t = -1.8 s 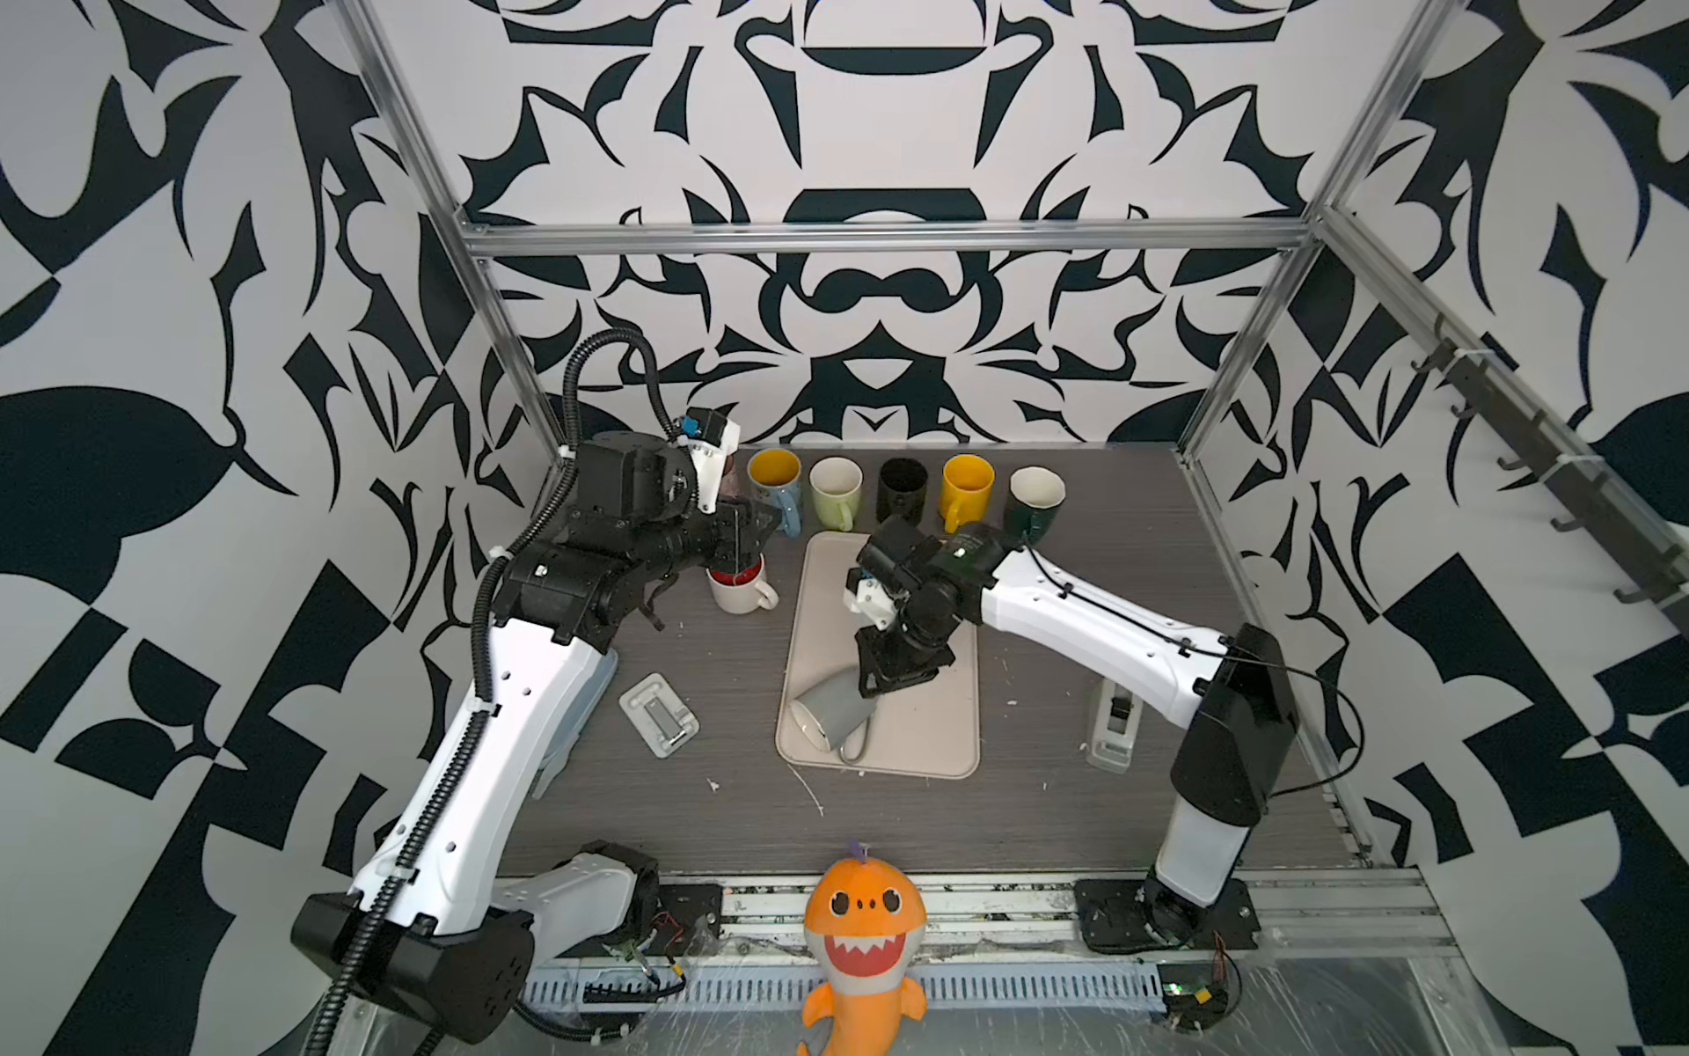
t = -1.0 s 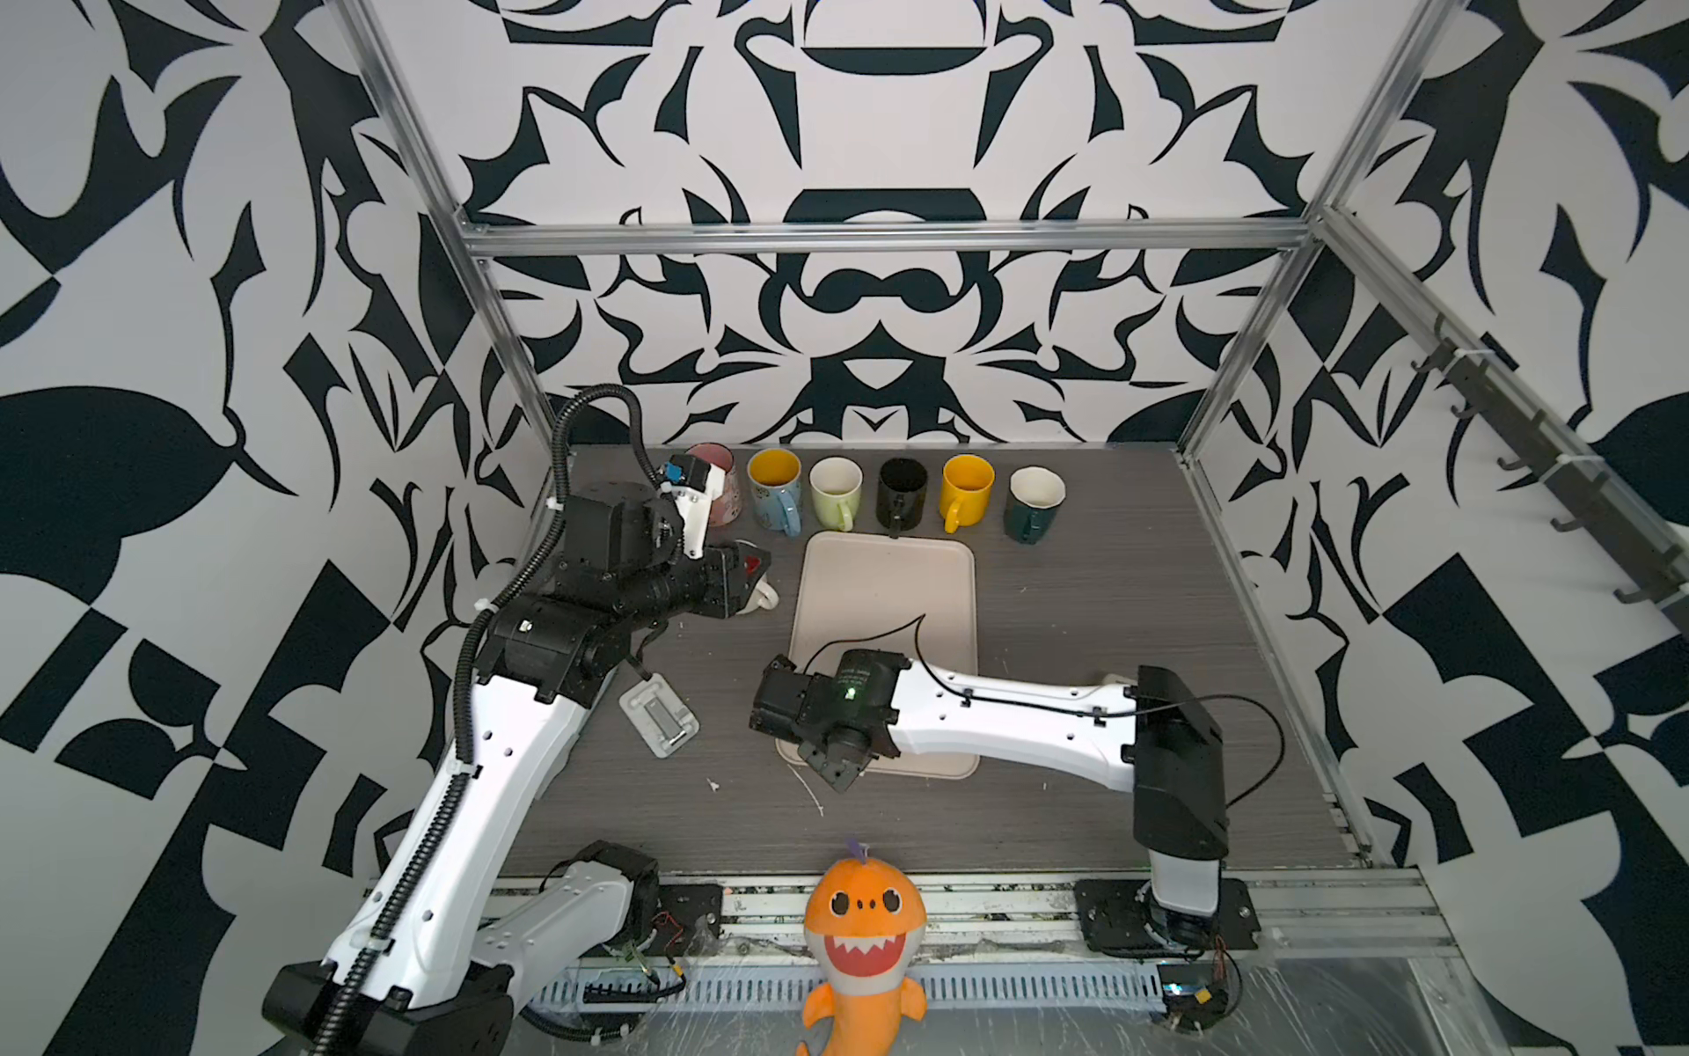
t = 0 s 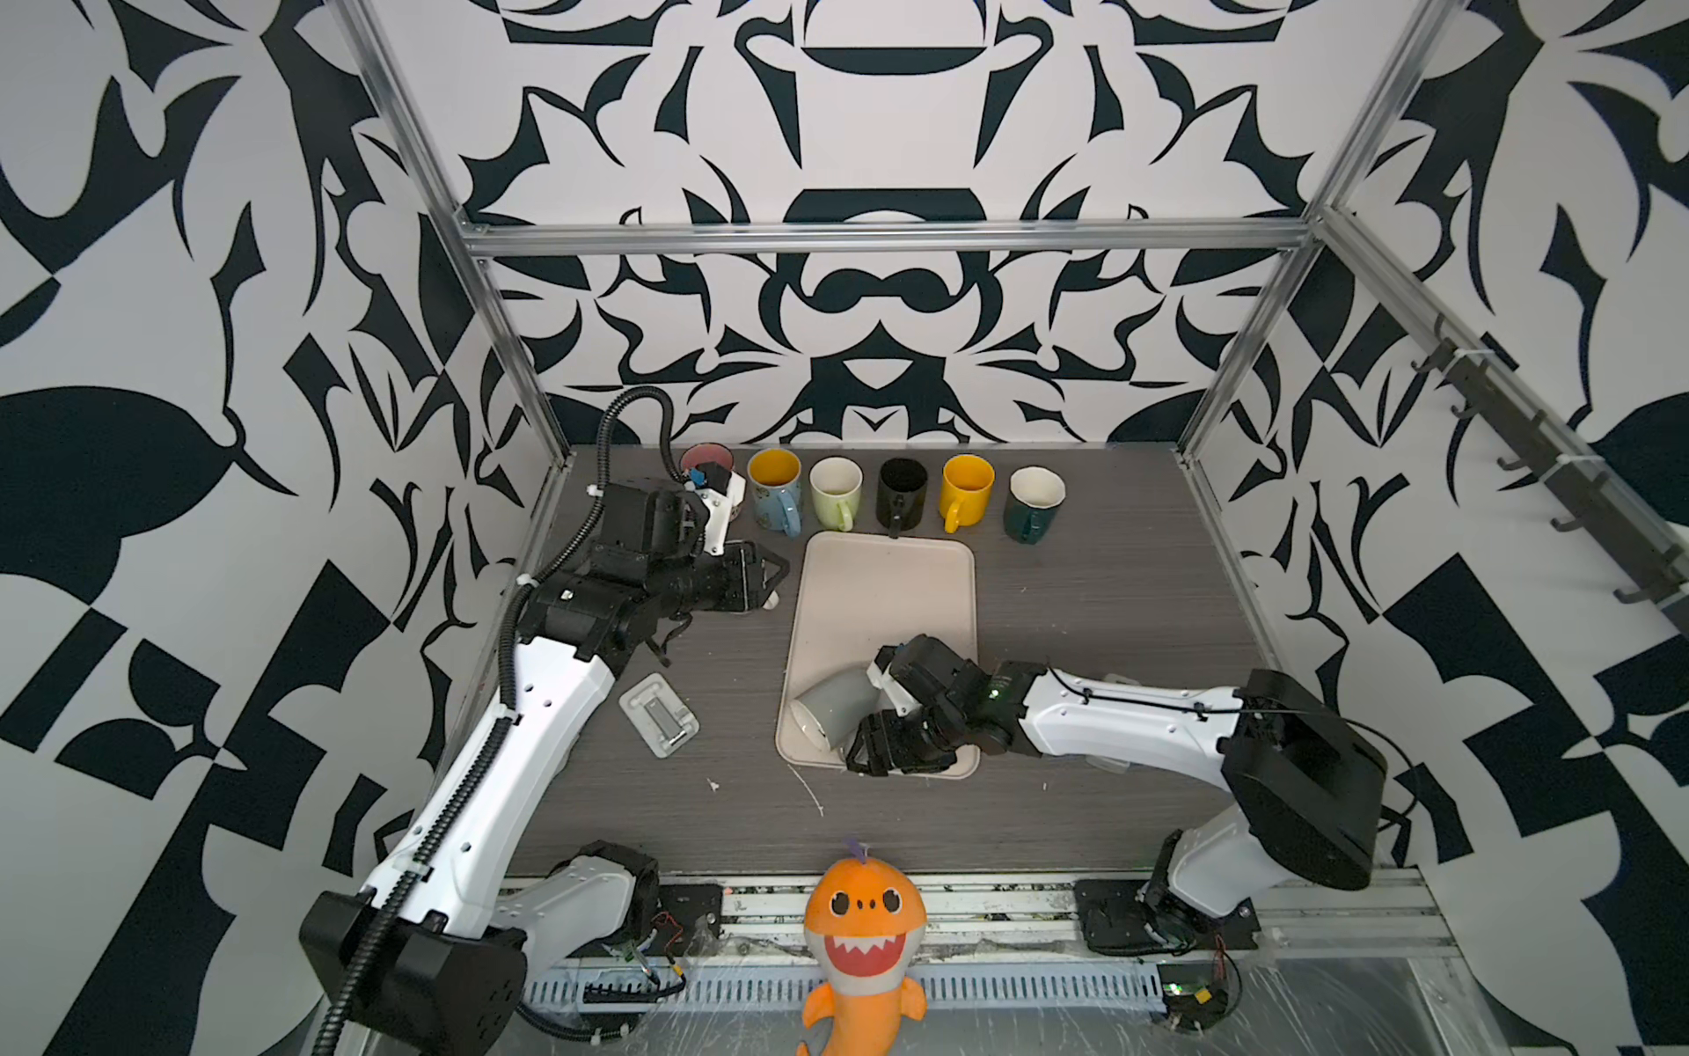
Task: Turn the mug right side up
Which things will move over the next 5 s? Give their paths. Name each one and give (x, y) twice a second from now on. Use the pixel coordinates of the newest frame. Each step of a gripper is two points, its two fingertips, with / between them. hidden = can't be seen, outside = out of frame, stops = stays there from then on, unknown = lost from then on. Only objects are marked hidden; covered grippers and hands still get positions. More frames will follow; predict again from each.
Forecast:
gray mug with cream interior: (834, 708) (834, 707) (830, 701) (820, 694) (814, 695) (810, 681) (806, 655) (771, 632) (738, 622) stops
robot's left gripper: (764, 567)/(788, 567) (795, 590)/(816, 590) (801, 610)/(823, 609) (801, 611)/(823, 610) (800, 611)/(821, 610) (777, 596)/(800, 596) (765, 588)/(789, 588) (727, 568)/(753, 566) (711, 563)/(738, 562) (706, 562)/(733, 561) (705, 587)/(735, 584)
robot's right gripper: (850, 761)/(889, 759) (857, 745)/(887, 746) (862, 728)/(886, 725) (852, 720)/(873, 717) (851, 720)/(852, 720) (860, 716)/(862, 717) (833, 701)/(834, 702) (780, 685)/(781, 687) (738, 674)/(738, 676) stops

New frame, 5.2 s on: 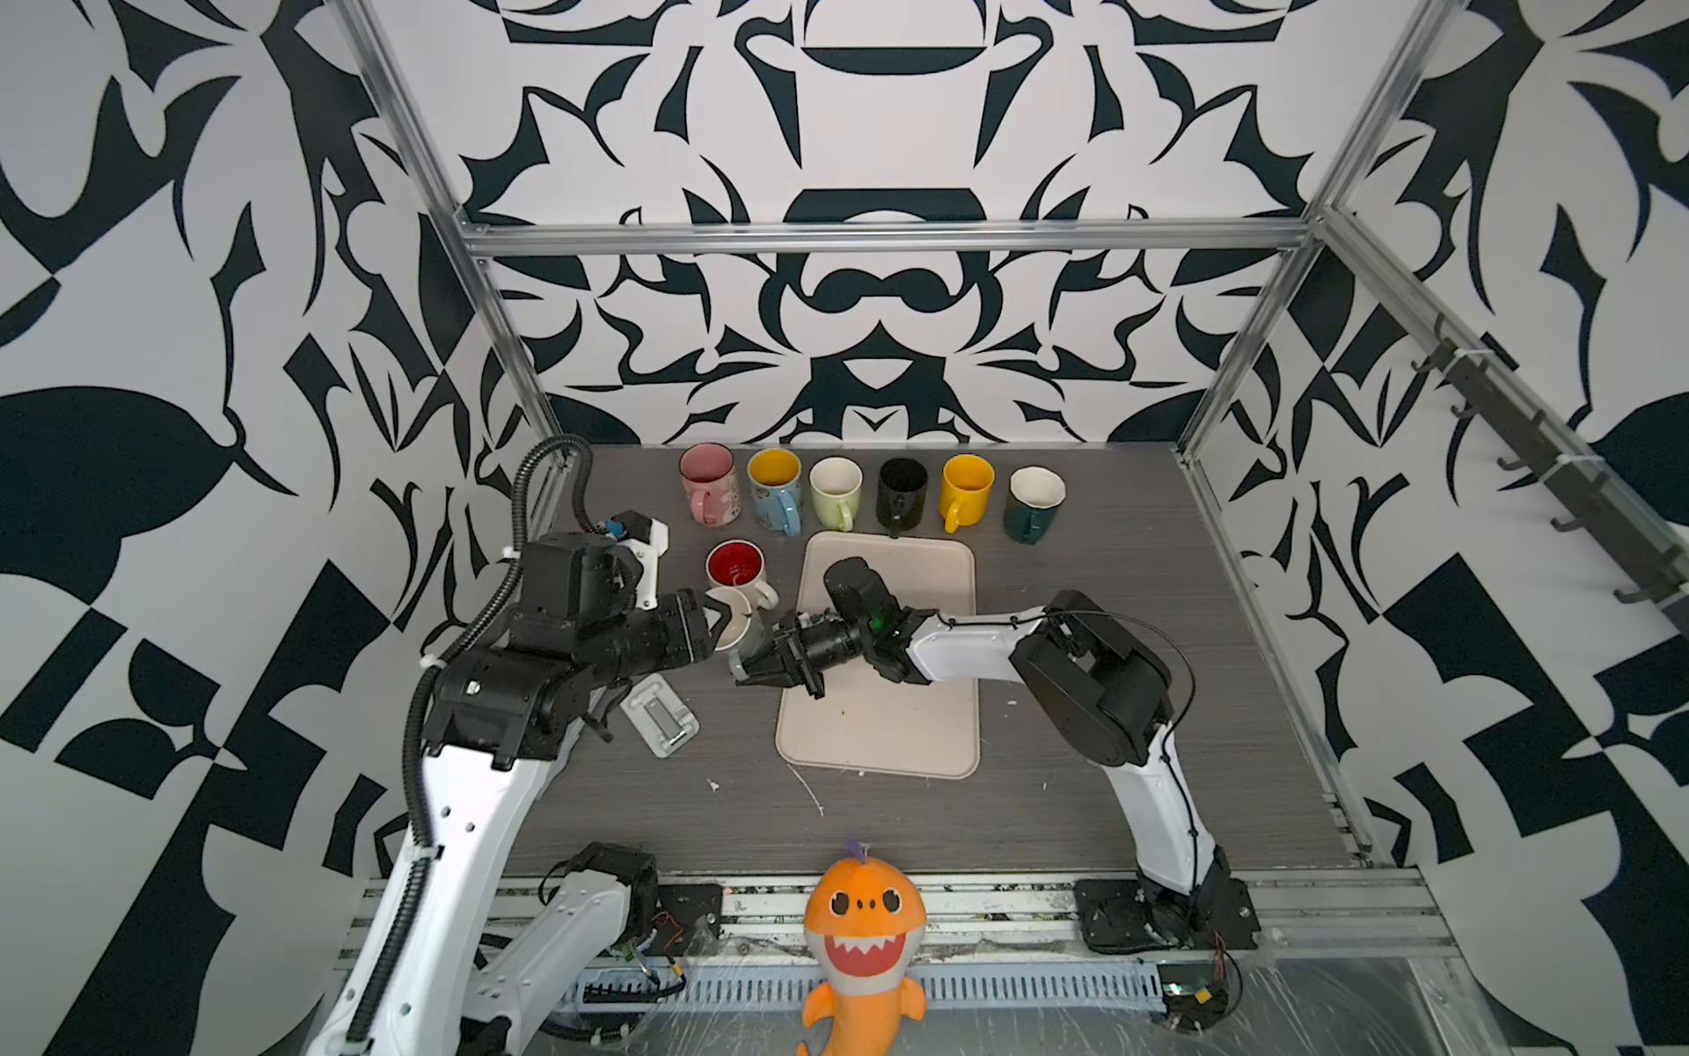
robot's left gripper: (698, 620)/(730, 613) (708, 687)/(735, 677) (713, 701)/(738, 688) (715, 687)/(738, 674) (711, 685)/(736, 672) (708, 686)/(729, 675) (710, 687)/(721, 682) (713, 691)/(723, 686) (719, 707)/(730, 704) stops
robot's right gripper: (735, 681)/(735, 683) (731, 681)/(732, 682) (730, 676)/(731, 678) (724, 680)/(725, 681) (720, 684)/(721, 686) (716, 687)/(716, 688) (711, 695)/(712, 697) (712, 699)/(712, 700) (720, 703)/(725, 716) (724, 699)/(732, 720) (750, 662)/(762, 686)

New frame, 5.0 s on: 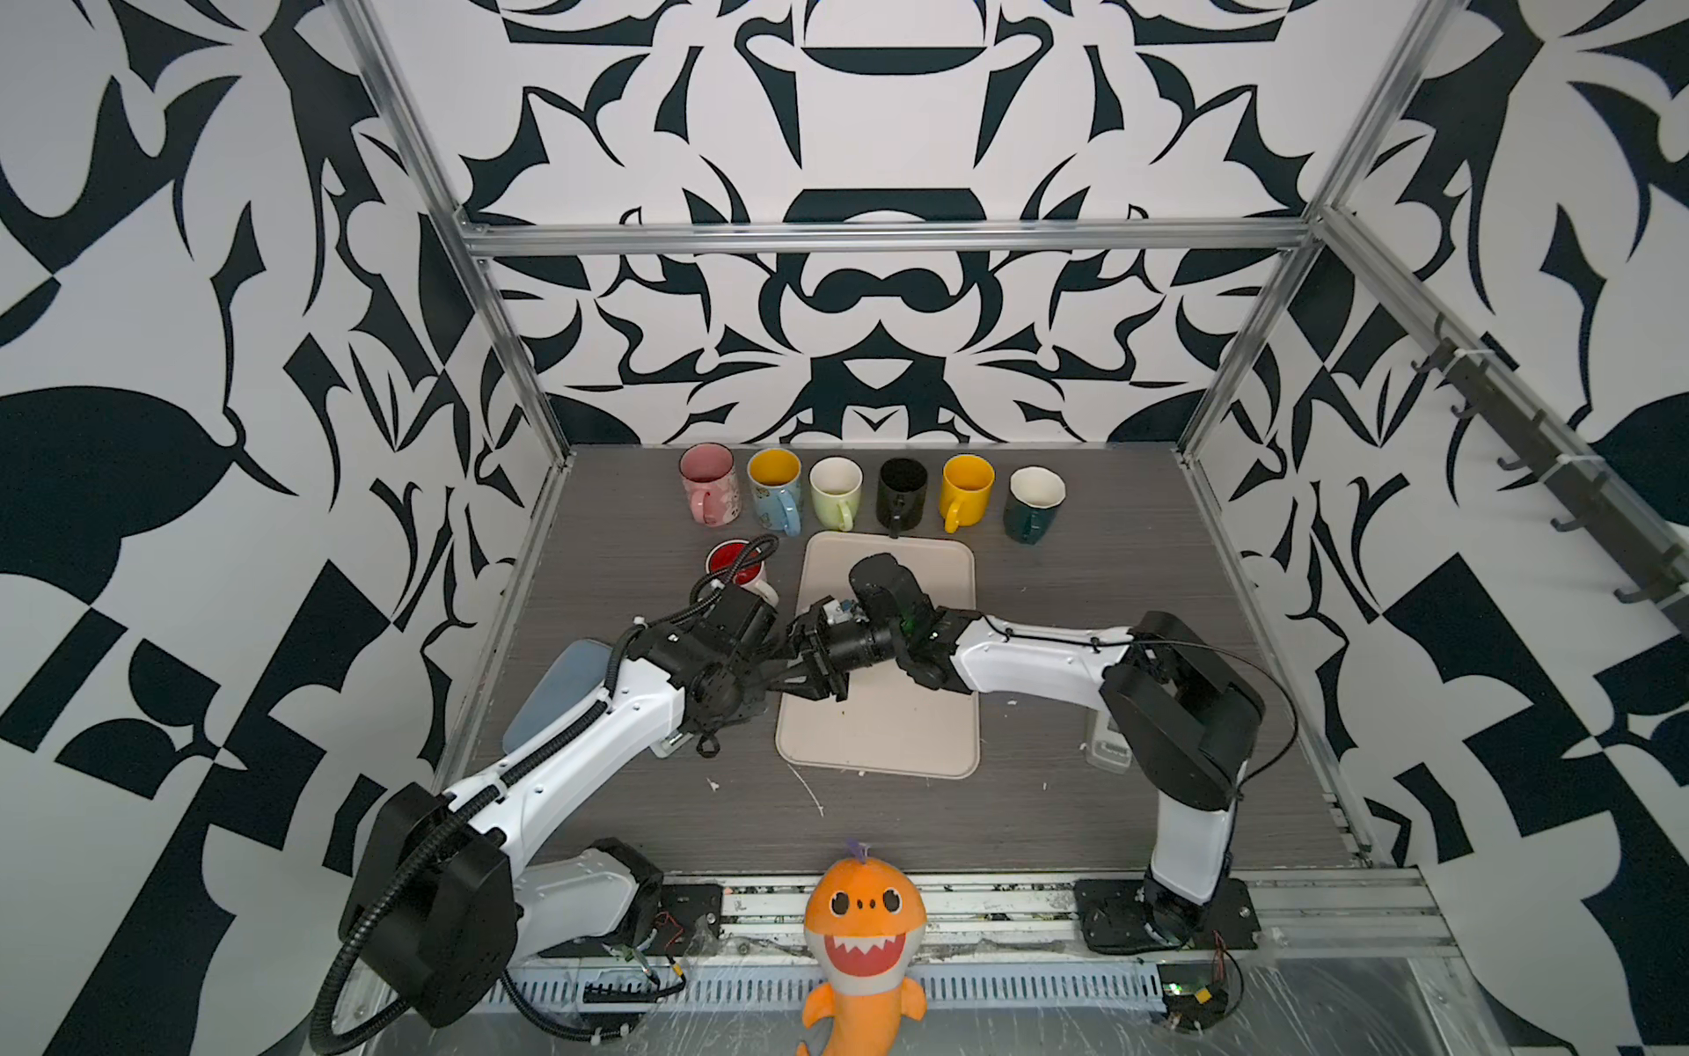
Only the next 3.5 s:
robot's left gripper: (727, 705)/(737, 703) (732, 699)/(745, 696) (723, 697)/(758, 689) (624, 618)/(708, 599) (535, 641)/(608, 607) (560, 652)/(625, 622) (579, 612)/(645, 590) (590, 614)/(655, 596)
robot's right gripper: (750, 662)/(762, 686) (785, 672)/(801, 696) (798, 676)/(815, 699) (888, 547)/(929, 583) (1107, 531)/(1189, 554) (1097, 602)/(1169, 607) (1080, 608)/(1148, 612) (1068, 606)/(1138, 608)

